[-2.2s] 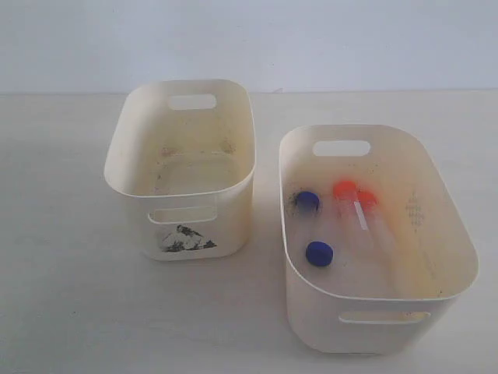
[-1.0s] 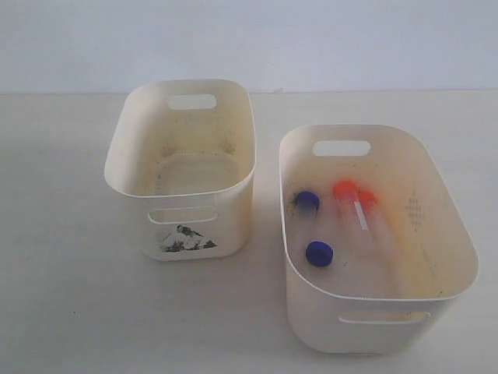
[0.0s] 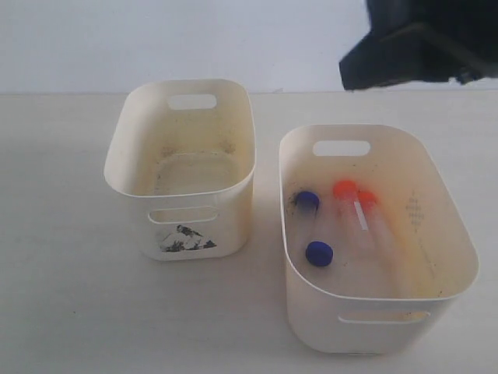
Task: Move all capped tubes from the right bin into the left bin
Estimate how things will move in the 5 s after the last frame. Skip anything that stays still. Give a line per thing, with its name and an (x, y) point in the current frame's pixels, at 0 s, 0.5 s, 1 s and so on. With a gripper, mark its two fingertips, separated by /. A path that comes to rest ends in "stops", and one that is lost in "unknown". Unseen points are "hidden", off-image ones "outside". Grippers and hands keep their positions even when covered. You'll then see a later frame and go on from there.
blue-capped clear tube: (322, 238) (322, 238) (322, 238) (326, 236) (326, 236) (326, 236) (326, 236) (326, 236) (335, 239) stops
orange-capped clear tube: (377, 224) (377, 224) (377, 224) (384, 227) (384, 227) (384, 227) (384, 227) (385, 229) (388, 232) stops
robot's right gripper: (342, 78)/(372, 77) (316, 206)/(363, 205) (319, 197)/(363, 196) (335, 200)/(371, 196) (329, 205)/(372, 203) (330, 212)/(376, 214) (321, 218)/(365, 220) (331, 220)/(374, 220) (329, 226)/(372, 226) (330, 226)/(371, 226) (333, 219)/(369, 219)

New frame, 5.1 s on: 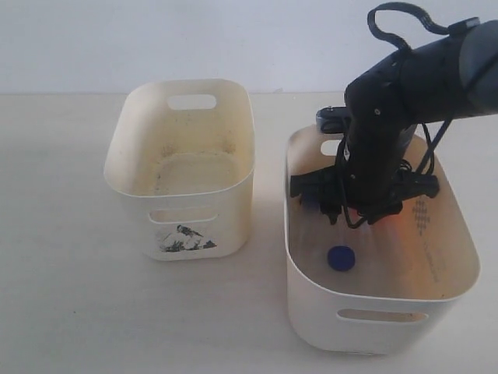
blue-capped clear tube: (337, 239) (328, 239) (326, 238) (324, 238) (322, 238) (326, 237) (329, 237) (322, 237) (320, 238) (316, 238) (315, 238)
orange-capped clear tube: (360, 223) (348, 222) (345, 222) (343, 222) (341, 221) (350, 220) (355, 219) (343, 221) (340, 222) (335, 222) (335, 222)
orange-capped clear tube: (389, 233) (382, 233) (380, 233) (379, 233) (377, 233) (382, 232) (384, 231) (378, 233) (377, 233) stops
plain cream plastic bin: (376, 238) (370, 237) (368, 237) (368, 237) (368, 237) (372, 237) (372, 237) (367, 237) (366, 237) stops
robot's right gripper: (333, 216)/(370, 216) (320, 221)/(357, 226) (327, 222)/(346, 225) (314, 221)/(348, 225) (326, 210)/(343, 212) (342, 214)/(359, 214) (333, 213)/(364, 212) (317, 212)/(347, 215) (317, 214)/(347, 216) (307, 214)/(343, 218) (308, 213)/(339, 217)

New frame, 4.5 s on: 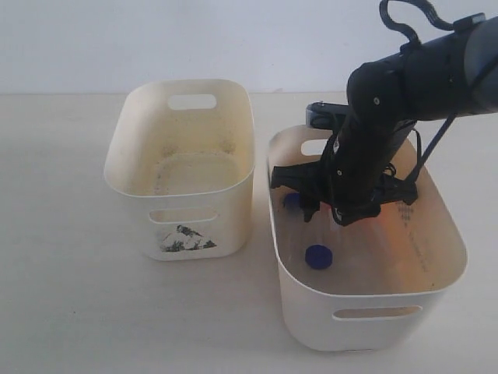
blue-capped clear tube: (316, 238) (315, 238) (317, 241) (319, 240) (316, 227) (306, 177) (282, 72) (240, 88) (195, 152) hidden hidden
orange-capped clear tube: (335, 222) (335, 222) hidden hidden hidden (319, 219) (317, 220) (309, 220) (304, 220) stops
robot's right gripper: (307, 214)/(343, 218) (308, 213)/(339, 217) (304, 222)/(335, 226) (301, 245)/(331, 248) (304, 244)/(328, 247) (301, 200)/(325, 203) (274, 67)/(300, 75) (204, 95)/(229, 102) (184, 98)/(217, 108) (187, 110)/(222, 119) (232, 128)/(267, 131)

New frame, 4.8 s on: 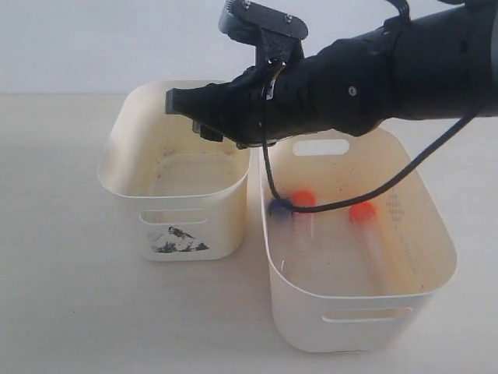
orange-capped clear tube: (304, 220) (304, 220) (304, 220) (304, 220) (304, 220) (304, 220) (304, 220) (306, 220) (313, 222) (321, 190) (324, 108)
robot's right gripper: (196, 122)/(232, 127) (280, 149)/(315, 151) (300, 205)/(317, 204) (296, 214)/(317, 214) (280, 211)/(320, 214) (295, 206)/(338, 207) (293, 219)/(334, 220) (297, 236)/(337, 235) (308, 248)/(332, 247) (311, 214)/(336, 214) (299, 127)/(326, 130)

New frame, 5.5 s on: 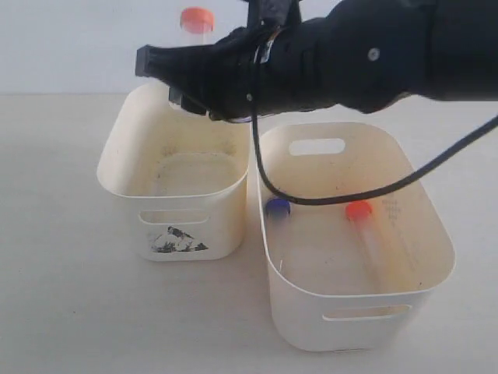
orange-capped clear tube: (192, 62) (174, 131) (216, 175) stops
robot's right gripper: (170, 94)/(200, 101) (150, 122)/(186, 127) (265, 126)/(299, 128) (339, 184)/(376, 176) (328, 220)/(365, 211) (341, 224)/(378, 216) (334, 240)/(370, 231) (339, 234)/(375, 225) (341, 244)/(376, 234) (332, 248)/(385, 231) (337, 254)/(388, 236)

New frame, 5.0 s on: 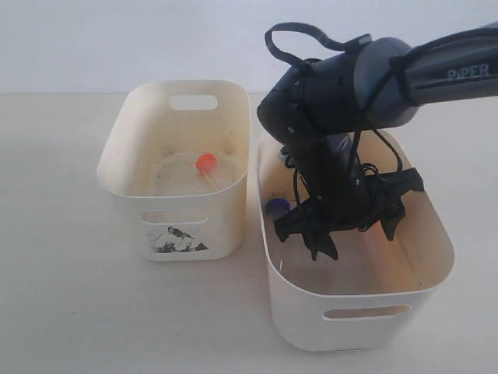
orange-capped clear tube: (367, 233) (369, 233) (370, 233) (370, 233) (370, 233) (370, 233) (370, 233) (370, 233) (370, 233) (360, 204) (351, 156)
plain cream plastic bin: (352, 236) (353, 236) (354, 236) (354, 236) (354, 236) (354, 236) (354, 236) (356, 236) (363, 236) (357, 238) (357, 238)
robot's right gripper: (337, 254)/(388, 236) (347, 256)/(391, 237) (352, 252)/(383, 239) (346, 245)/(378, 233) (343, 243)/(382, 227) (346, 248)/(385, 232) (340, 248)/(379, 232) (347, 255)/(381, 239) (360, 250)/(380, 240) (348, 212)/(369, 204) (325, 146)/(350, 141)

